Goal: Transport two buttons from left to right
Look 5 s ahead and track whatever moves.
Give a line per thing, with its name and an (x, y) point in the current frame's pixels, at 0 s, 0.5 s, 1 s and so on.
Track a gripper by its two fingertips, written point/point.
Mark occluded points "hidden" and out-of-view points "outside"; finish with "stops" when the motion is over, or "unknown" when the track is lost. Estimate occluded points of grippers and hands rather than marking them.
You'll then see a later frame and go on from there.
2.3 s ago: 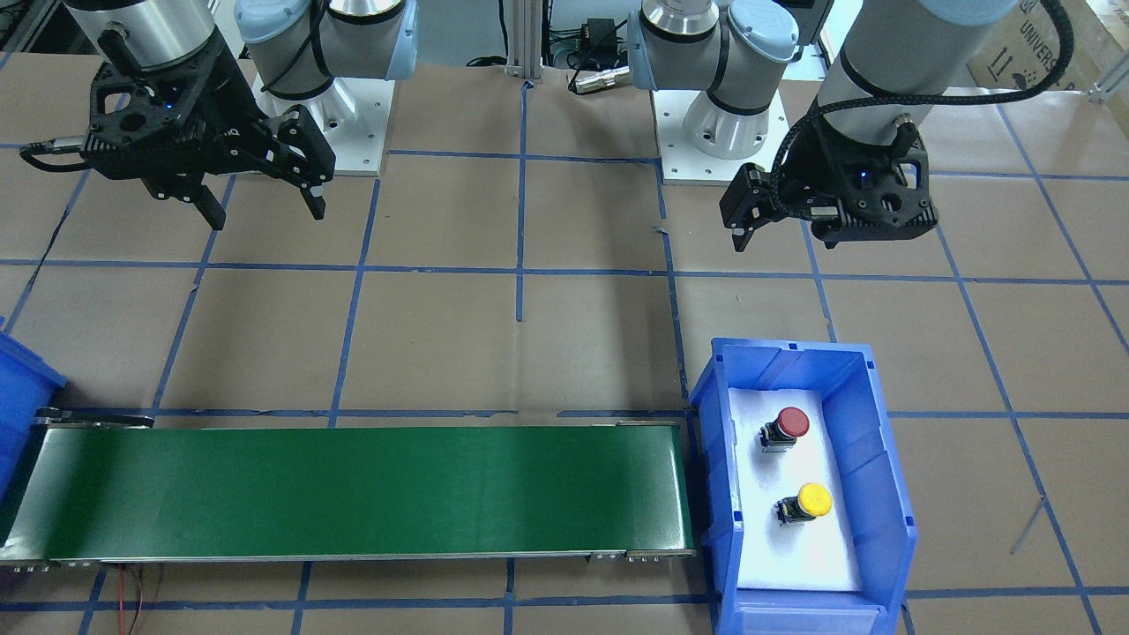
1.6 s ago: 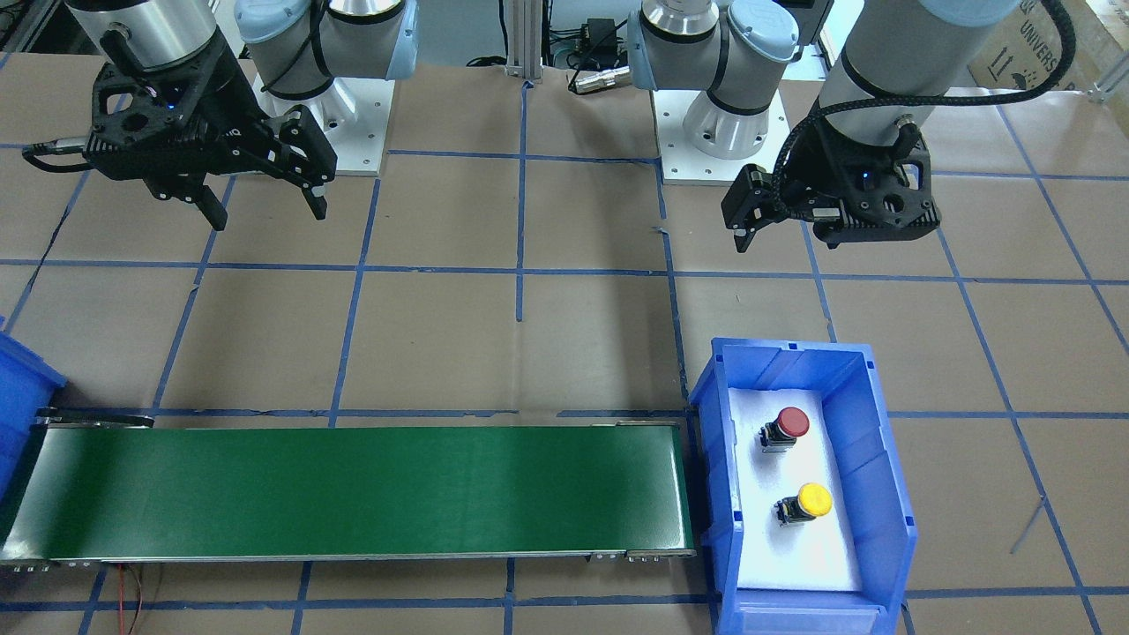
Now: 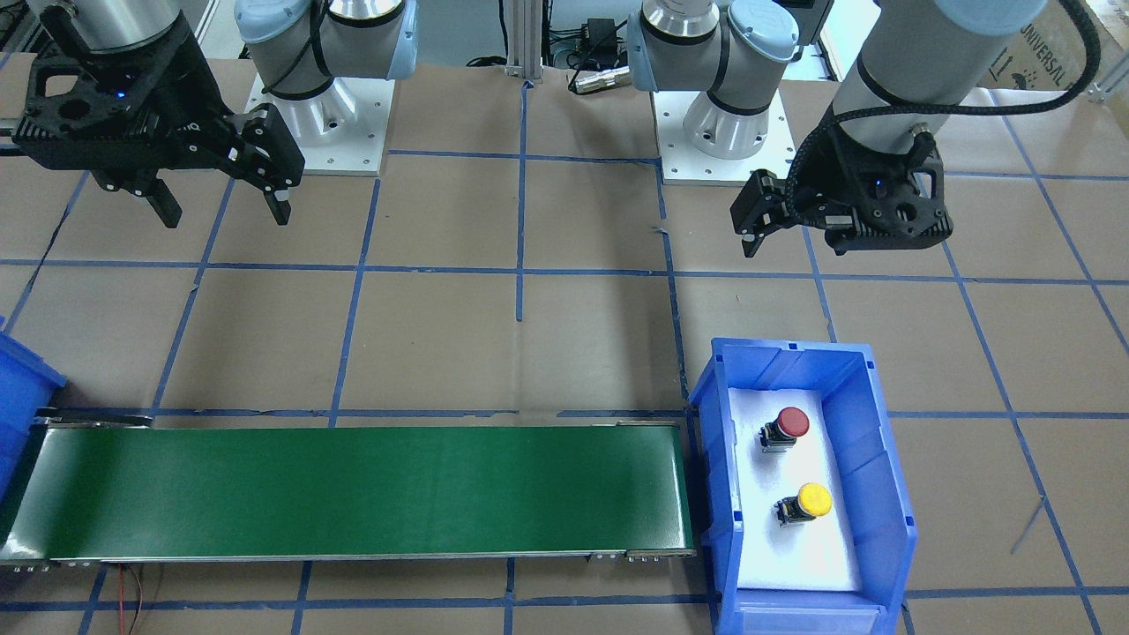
robot's left gripper: (830, 253)/(747, 255) (819, 354)/(742, 355) (814, 369)/(740, 370) (815, 376)/(741, 377) (814, 387)/(740, 388) (820, 404)/(746, 404) (835, 414)/(764, 413) (829, 422)/(760, 421) (818, 427)/(752, 426) (809, 432)/(752, 431) (797, 437)/(770, 436)

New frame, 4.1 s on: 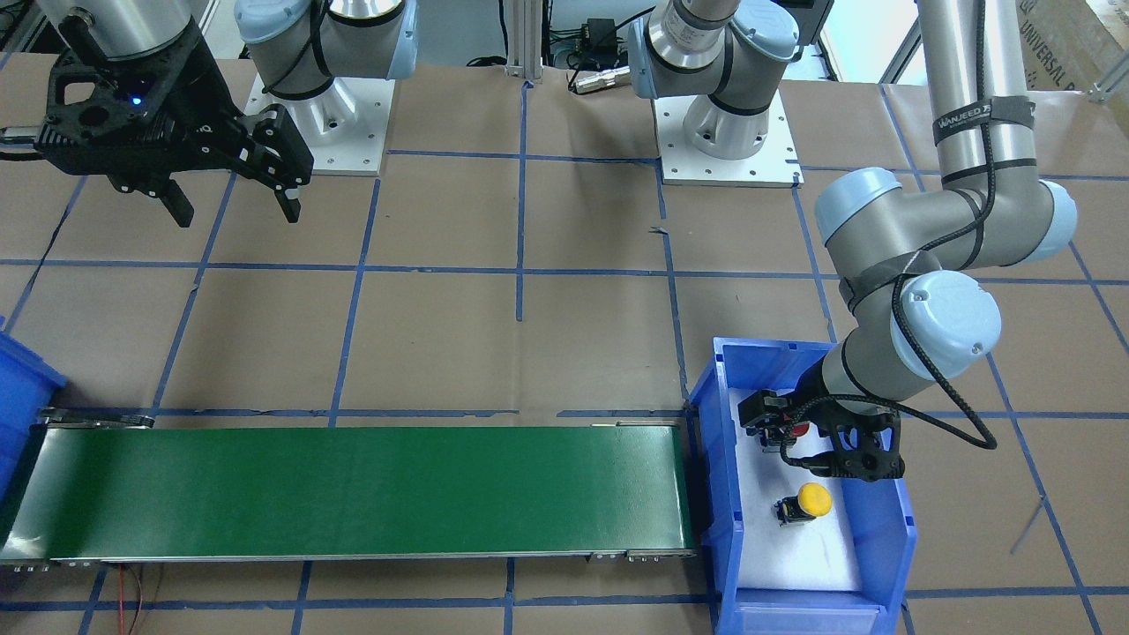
red push button: (785, 430) (793, 429) (800, 427) (800, 424) (765, 421) (718, 439) (671, 457) (634, 471) (631, 471) (624, 471) (612, 471)
robot's left gripper: (817, 428)/(751, 427) (807, 432)/(753, 431) (800, 437)/(773, 437) (829, 424)/(800, 425) (774, 421)/(743, 420) (698, 434)/(666, 431) (645, 462)/(614, 460) (646, 476)/(616, 475) (656, 476)/(606, 473) (706, 465)/(626, 462) (840, 475)/(755, 473)

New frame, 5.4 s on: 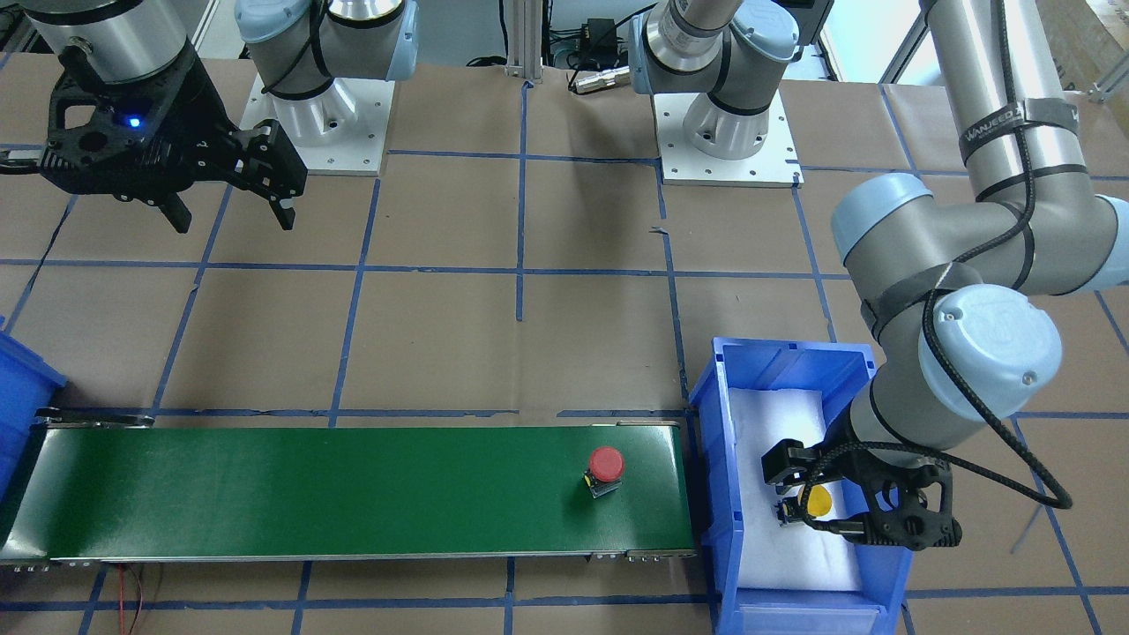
red push button: (603, 471) (592, 472) (581, 472) (569, 473) (558, 473) (546, 473) (535, 473) (523, 473) (510, 473) (498, 473) (487, 474)
yellow push button: (804, 504) (805, 505) (806, 506) (806, 506) (804, 489) (801, 469) (714, 451) (660, 451) (642, 466) (625, 470) (608, 470)
robot's left gripper: (863, 486)/(782, 485) (833, 492)/(763, 491) (840, 494)/(772, 495) (826, 497)/(781, 498) (830, 503)/(799, 504) (816, 465)/(785, 469) (711, 424)/(678, 429) (660, 452)/(628, 457) (649, 459)/(618, 463) (661, 453)/(605, 460) (699, 406)/(622, 413)

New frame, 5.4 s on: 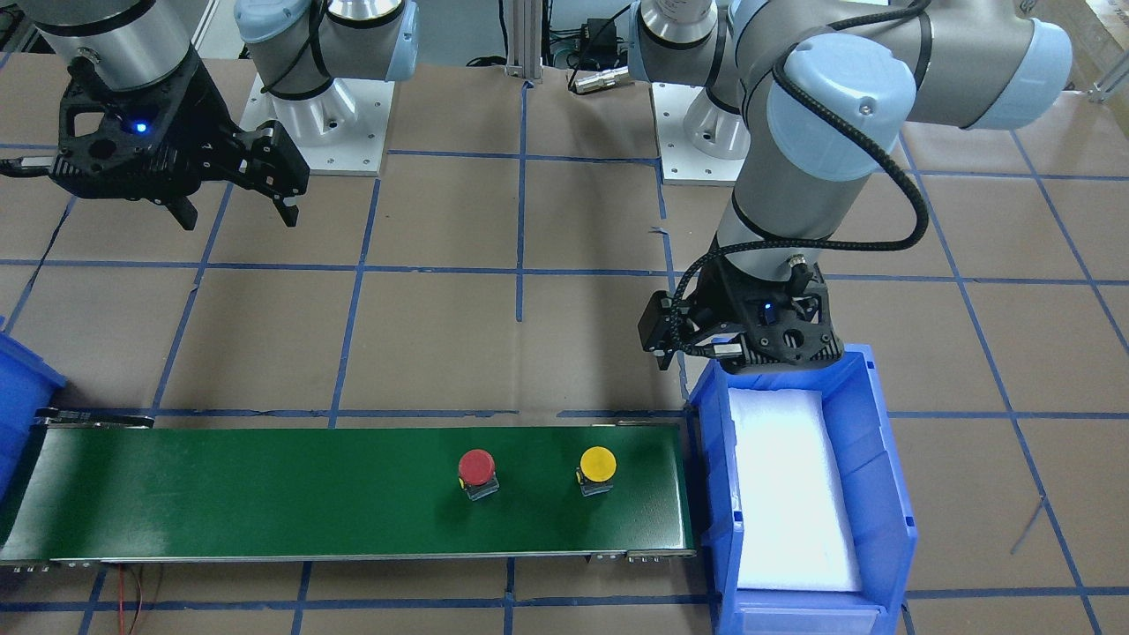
red push button: (478, 474) (466, 474) (454, 474) (443, 474) (432, 474) (420, 474) (409, 474) (398, 474) (386, 475) (374, 476) (362, 476)
yellow push button: (596, 471) (585, 471) (574, 471) (563, 471) (552, 471) (541, 471) (530, 471) (519, 471) (507, 472) (496, 472) (484, 473)
robot's left gripper: (744, 357)/(662, 363) (806, 274)/(723, 285) (811, 254)/(727, 258) (814, 260)/(731, 264) stops

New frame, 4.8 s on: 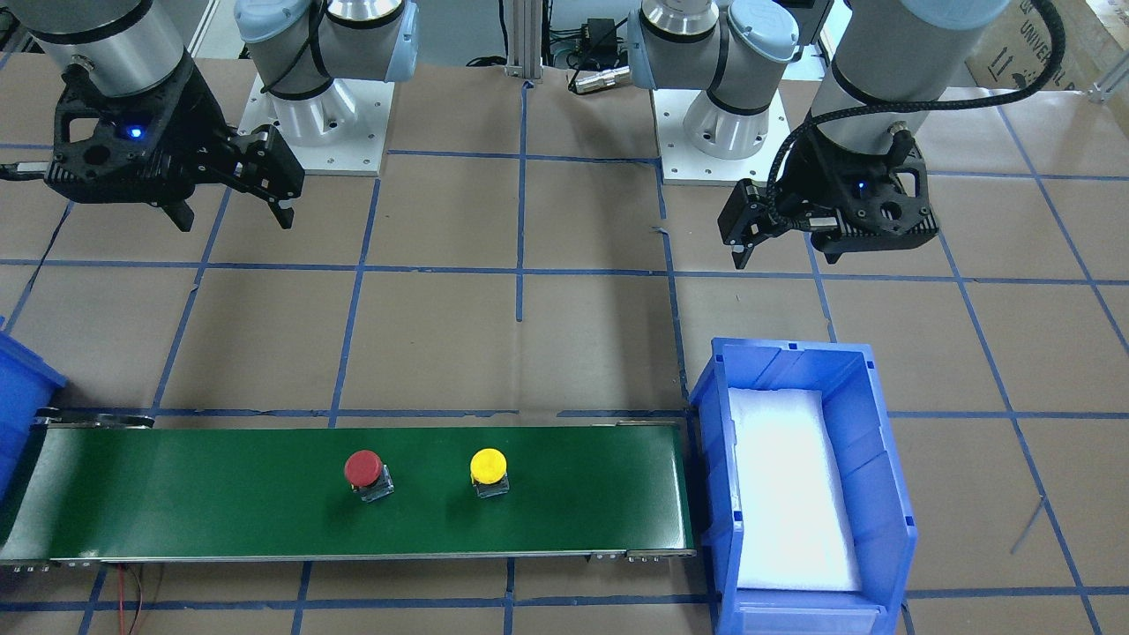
red push button: (367, 476) (356, 476) (345, 476) (334, 476) (322, 476) (311, 476) (299, 476) (288, 476) (276, 476) (264, 476) (252, 476)
yellow push button: (489, 473) (478, 473) (468, 473) (457, 473) (445, 473) (433, 473) (422, 473) (410, 473) (399, 473) (387, 473) (375, 474)
robot's right gripper: (286, 220)/(195, 223) (286, 220)/(195, 223) (286, 220)/(194, 223) (285, 221)/(194, 224) (280, 219)/(188, 222) (289, 224)/(199, 228) (297, 231)/(210, 238) (279, 254)/(189, 278) (177, 303)/(86, 335) (109, 353)/(23, 399) (113, 385)/(44, 449)

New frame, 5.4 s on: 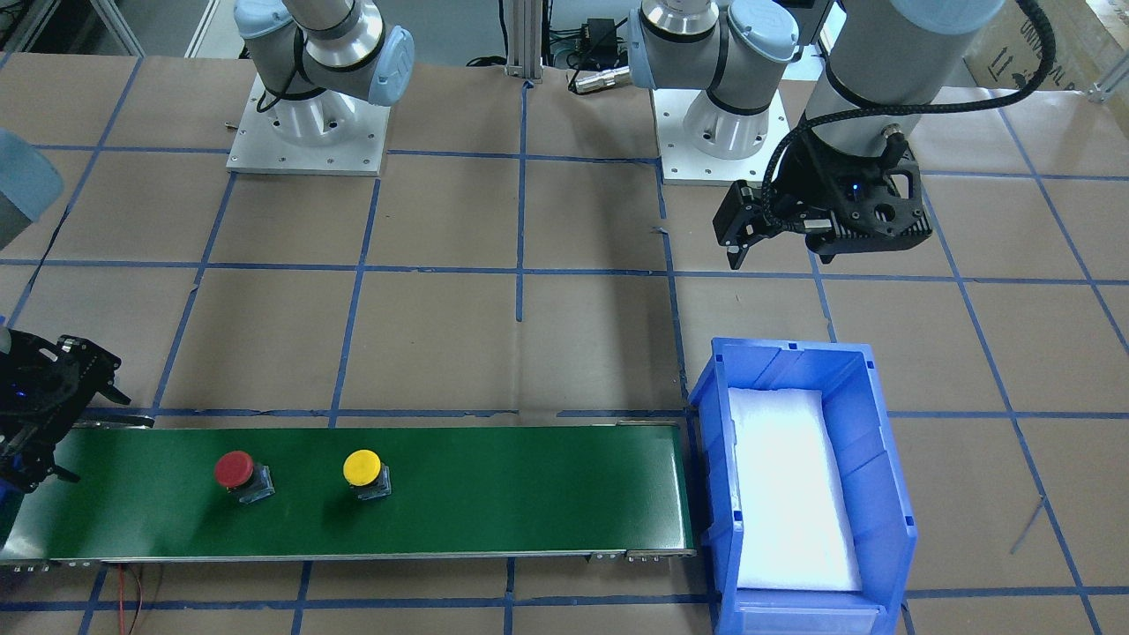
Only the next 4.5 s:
red push button: (243, 476) (232, 476) (220, 476) (208, 476) (198, 476) (187, 476) (175, 476) (165, 477) (156, 477) (147, 478)
yellow push button: (367, 474) (355, 474) (343, 474) (332, 474) (321, 474) (311, 474) (299, 474) (288, 475) (277, 476) (267, 476)
robot's right gripper: (125, 404)/(77, 475) (127, 413)/(89, 485) (127, 416)/(90, 488) (134, 421)/(99, 494) (146, 424)/(117, 497) (144, 431)/(127, 502) (137, 441)/(130, 512) (139, 450)/(138, 521) (147, 455)/(149, 526) (154, 459)/(157, 522)

